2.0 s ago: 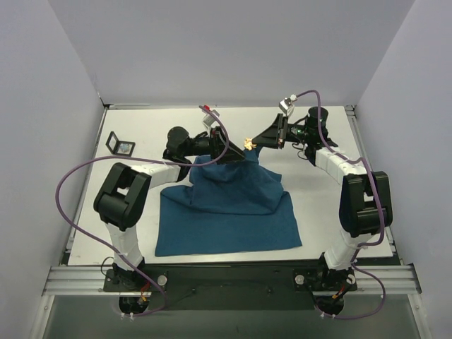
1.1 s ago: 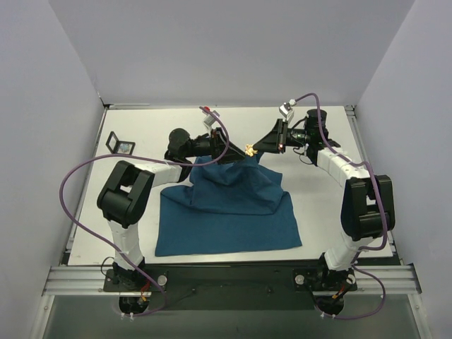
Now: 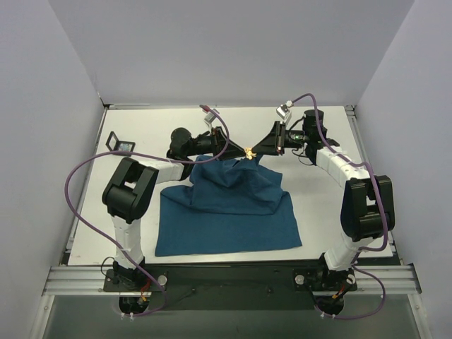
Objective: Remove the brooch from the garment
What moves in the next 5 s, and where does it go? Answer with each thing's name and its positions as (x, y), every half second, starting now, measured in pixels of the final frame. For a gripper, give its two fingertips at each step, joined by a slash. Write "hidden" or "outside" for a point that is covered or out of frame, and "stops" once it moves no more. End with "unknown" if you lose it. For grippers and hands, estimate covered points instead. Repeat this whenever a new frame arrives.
gold brooch: (249, 153) (250, 154) (250, 155) (249, 153) (246, 158) (243, 168) (241, 180) (239, 191) stops
robot's left gripper: (246, 151)/(247, 153) (247, 152)/(247, 153) (247, 154)/(247, 154) (247, 153)/(247, 153) (242, 157)/(242, 157) (240, 162)/(240, 162) (241, 166)/(241, 166) (239, 179)/(240, 180) (243, 191)/(245, 194) (241, 190)/(242, 192) (242, 190)/(242, 190)
robot's right gripper: (251, 151)/(252, 151) (252, 152)/(252, 152) (251, 153)/(251, 153) (256, 147)/(259, 148) (247, 167)/(249, 164) (248, 169)/(250, 167) (248, 166)/(250, 164) (261, 161)/(263, 159) (259, 162)/(261, 161) stops

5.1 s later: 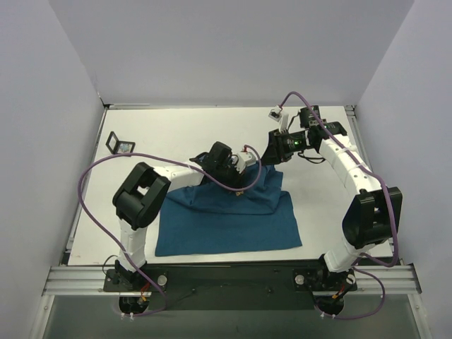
gold brooch: (239, 191) (239, 191) (239, 191) (240, 190) (239, 184) (237, 175) (235, 168) (234, 161) (233, 159) stops
robot's left gripper: (242, 189)/(242, 189) (239, 187)/(241, 189) (240, 187)/(243, 191) (241, 187)/(244, 190) (243, 187)/(243, 187) (239, 172)/(239, 172) (236, 162)/(236, 162) (234, 156)/(234, 156) stops
robot's right gripper: (259, 164)/(260, 163) (259, 164)/(260, 163) (259, 164)/(260, 163) (259, 165)/(261, 163) (259, 165)/(260, 164) (257, 165)/(258, 164) (246, 156)/(249, 157) (238, 154)/(240, 155) (235, 155)/(237, 157) stops

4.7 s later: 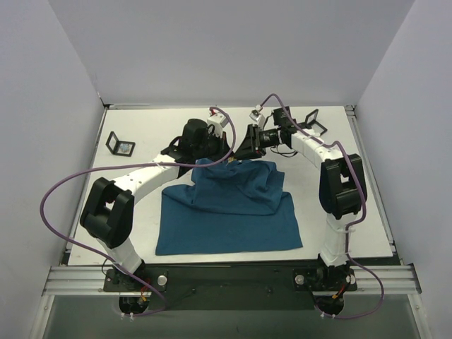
gold brooch: (231, 158) (231, 158) (233, 156) (235, 152) (237, 153) (239, 160) (240, 166) stops
robot's left gripper: (233, 153)/(233, 153) (233, 152)/(233, 152) (209, 135)/(219, 139) (230, 159)/(236, 165) (234, 159)/(239, 164) (237, 161)/(241, 166) (238, 159)/(242, 165) (237, 161)/(242, 168) (237, 167)/(240, 172) (238, 165)/(240, 169) (239, 165)/(241, 169)
robot's right gripper: (233, 157)/(235, 158) (234, 158)/(234, 158) (237, 155)/(237, 155) (240, 150)/(240, 150) (242, 156)/(242, 156) (243, 159)/(243, 159) (242, 167)/(242, 167) stops

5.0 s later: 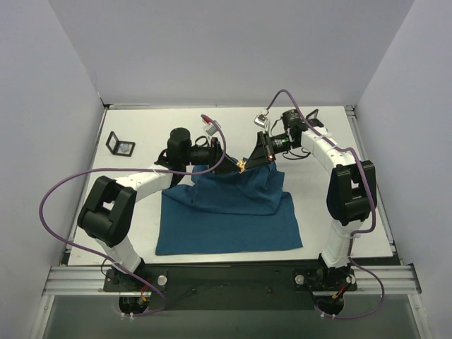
gold brooch: (241, 166) (241, 169) (241, 168) (241, 168) (241, 167) (241, 167) (242, 167) (242, 167) (242, 167) (242, 167) (251, 162)

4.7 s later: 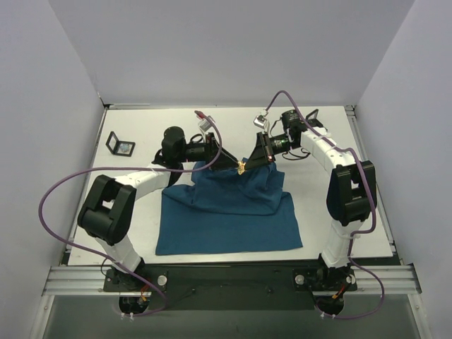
gold brooch: (242, 167) (256, 159) (278, 147) hidden hidden hidden hidden hidden hidden hidden hidden
robot's left gripper: (237, 160)/(239, 164) (233, 161)/(238, 167) (221, 155)/(232, 164) (188, 145)/(202, 154) (183, 150)/(197, 161) (182, 150)/(197, 161) (182, 151)/(197, 161) (182, 151)/(197, 161) (182, 151)/(197, 161) (173, 149)/(189, 158) (152, 140)/(170, 154)
robot's right gripper: (244, 168)/(244, 168) (253, 163)/(253, 163) (279, 150)/(279, 150) (312, 128)/(312, 128) (317, 125)/(317, 125) (318, 126)/(318, 126) (317, 127)/(319, 126) (316, 127)/(320, 124) (311, 129)/(320, 121) (290, 138)/(310, 124) (282, 172)/(304, 155)

